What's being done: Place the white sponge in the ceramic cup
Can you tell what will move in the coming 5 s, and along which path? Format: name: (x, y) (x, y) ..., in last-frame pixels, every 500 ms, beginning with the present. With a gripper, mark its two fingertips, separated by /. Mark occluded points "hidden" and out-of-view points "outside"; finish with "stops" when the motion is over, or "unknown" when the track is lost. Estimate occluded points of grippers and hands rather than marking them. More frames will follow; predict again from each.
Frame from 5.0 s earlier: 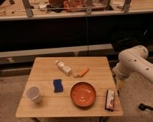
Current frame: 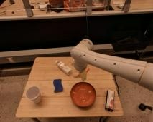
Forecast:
robot's right gripper: (83, 79)/(72, 66) (80, 79)/(68, 66) (77, 79)/(65, 67) (74, 80)/(61, 70) (70, 82)/(57, 72) (67, 85)/(53, 76) (66, 86)/(52, 78) (65, 87)/(51, 79) (64, 87)/(50, 80) (64, 88)/(50, 82) (64, 88)/(50, 82)

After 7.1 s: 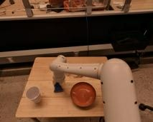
blue sponge: (58, 86) (50, 81) (45, 79) stops
robot's right gripper: (59, 86)/(56, 85) (57, 84)/(56, 84) (59, 85)/(52, 83) (63, 85)/(48, 81) (63, 83)/(47, 80) (61, 81)/(45, 79) (60, 80)/(44, 79) (59, 79)/(43, 79) (58, 78)/(43, 78) (57, 78)/(41, 79) (56, 78)/(40, 79)

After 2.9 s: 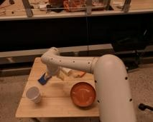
robot's right gripper: (61, 80)/(45, 79) (60, 79)/(44, 79) (59, 78)/(43, 78) (57, 78)/(42, 78) (56, 78)/(41, 79) (55, 78)/(40, 79) (55, 78)/(40, 79) (54, 79)/(41, 79) (50, 79)/(44, 79) (53, 78)/(40, 78) (54, 76)/(40, 76)

